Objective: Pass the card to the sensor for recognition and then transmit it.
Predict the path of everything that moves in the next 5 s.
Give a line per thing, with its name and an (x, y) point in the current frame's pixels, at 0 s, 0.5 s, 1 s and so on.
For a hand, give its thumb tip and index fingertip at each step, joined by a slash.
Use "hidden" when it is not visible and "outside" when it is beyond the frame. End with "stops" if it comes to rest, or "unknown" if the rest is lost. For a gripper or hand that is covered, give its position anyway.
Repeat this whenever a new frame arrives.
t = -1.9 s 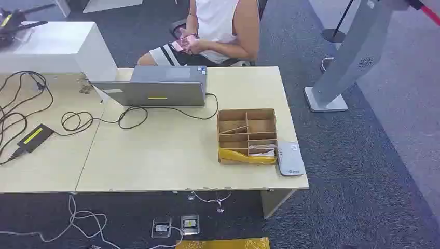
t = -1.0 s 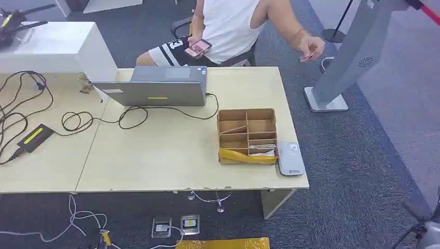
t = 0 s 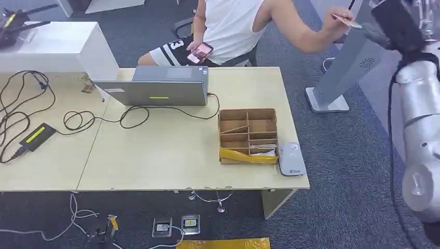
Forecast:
gold patterned card: (346, 21) (315, 35) (302, 40) (306, 34) (304, 35) (309, 43) (311, 62) (306, 94) (302, 127) (295, 139) (289, 149)
smartphone: (200, 52) (198, 52) (196, 51) (196, 50) (187, 39) (174, 39) (167, 38) (170, 27) (173, 17) (178, 16) (173, 23)
human hand on the left: (190, 49)/(201, 61) (186, 47)/(198, 59) (184, 47)/(197, 58) (184, 45)/(196, 57) (178, 31)/(181, 44) (165, 30)/(167, 45) (159, 28)/(161, 43) (165, 18)/(162, 30) (170, 8)/(164, 17) (170, 5)/(167, 16) (166, 13)/(163, 24)
human hand on the right: (341, 24)/(349, 17) (311, 33)/(319, 32) (298, 35)/(307, 37) (299, 33)/(308, 29) (231, 61)/(235, 65) (211, 68)/(215, 75) stops
right robot hand: (362, 27)/(388, 1) (324, 40)/(331, 6) (308, 44)/(308, 9) (309, 38)/(308, 22) (308, 38)/(306, 28) (314, 46)/(313, 37) (317, 65)/(316, 56) (311, 98)/(310, 89) (306, 130)/(305, 121) (299, 141)/(298, 132) (293, 149)/(292, 140)
left robot hand: (110, 224)/(97, 230) (110, 216)/(97, 222) (109, 213)/(96, 219) (108, 213)/(95, 219) (108, 215)/(95, 220) (106, 216)/(93, 222) (104, 217)/(92, 222) outside outside outside outside

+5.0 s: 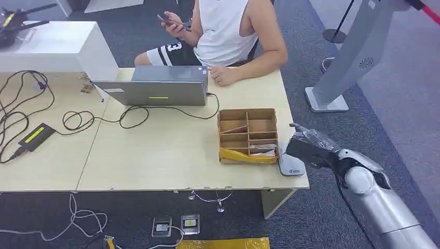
gold patterned card: (289, 149) (287, 153) (287, 157) (288, 158) (291, 144) (303, 80) (302, 49) (280, 64) (258, 79) (237, 90) (228, 88)
smartphone: (173, 23) (174, 23) (175, 23) (175, 23) (175, 24) (176, 24) (177, 25) (178, 26) (178, 27) (179, 30) (178, 35)
human hand on the left: (166, 13)/(163, 24) (167, 13)/(163, 24) (168, 13)/(164, 24) (168, 13)/(164, 25) (169, 13)/(164, 25) (170, 14)/(166, 26) (172, 15)/(168, 27) (171, 16)/(167, 28) (171, 18)/(167, 30) (170, 19)/(167, 32) (170, 26)/(168, 39)
human hand on the right: (209, 68)/(212, 76) (209, 68)/(212, 76) (209, 68)/(212, 76) (209, 68)/(212, 76) (209, 68)/(212, 76) (220, 66)/(222, 76) (261, 57)/(261, 78) (256, 66)/(256, 81) (250, 74)/(251, 84) (245, 82)/(247, 87) (240, 97)/(243, 102)
right robot hand: (293, 149)/(292, 140) (290, 155)/(289, 147) (289, 160)/(288, 152) (290, 161)/(290, 152) (294, 146)/(293, 137) (305, 83)/(304, 73) (305, 51)/(303, 38) (292, 57)/(294, 34) (279, 63)/(286, 29) (270, 63)/(280, 24) (279, 92)/(271, 52)

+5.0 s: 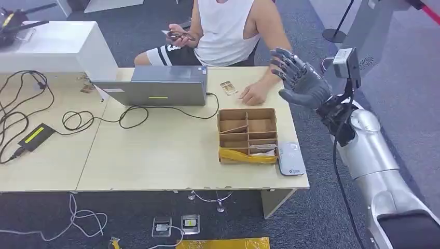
right robot hand: (279, 92)/(271, 52) (265, 128)/(266, 89) (265, 162)/(265, 123) (264, 160)/(265, 122) (264, 157)/(265, 120) (263, 154)/(265, 119) (257, 157)/(260, 122) (253, 159)/(256, 125) (255, 157)/(261, 124) (261, 154)/(267, 123) (261, 154)/(267, 125)

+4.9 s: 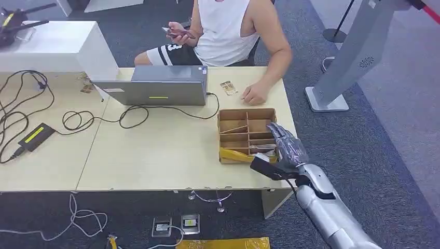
brown patterned card: (262, 147) (262, 147) (262, 147) (262, 148) (264, 146) (268, 135) (283, 107) (282, 98) (282, 89) (281, 80) (277, 83)
human hand on the right: (242, 97)/(244, 102) (242, 97)/(244, 102) (242, 97)/(244, 102) (242, 97)/(244, 102) (241, 98)/(244, 102) (241, 97)/(244, 101) (241, 92)/(245, 98) (252, 87)/(257, 92) (263, 82)/(270, 86) (274, 76)/(282, 80) (276, 79)/(280, 83)
right robot hand: (261, 154)/(267, 126) (261, 153)/(267, 122) (261, 152)/(267, 122) (262, 152)/(263, 136) (263, 149)/(262, 141) (268, 137)/(268, 129) (284, 109)/(285, 99) (283, 102)/(284, 91) (282, 94)/(283, 83) (281, 86)/(283, 74) (321, 77)/(334, 34)

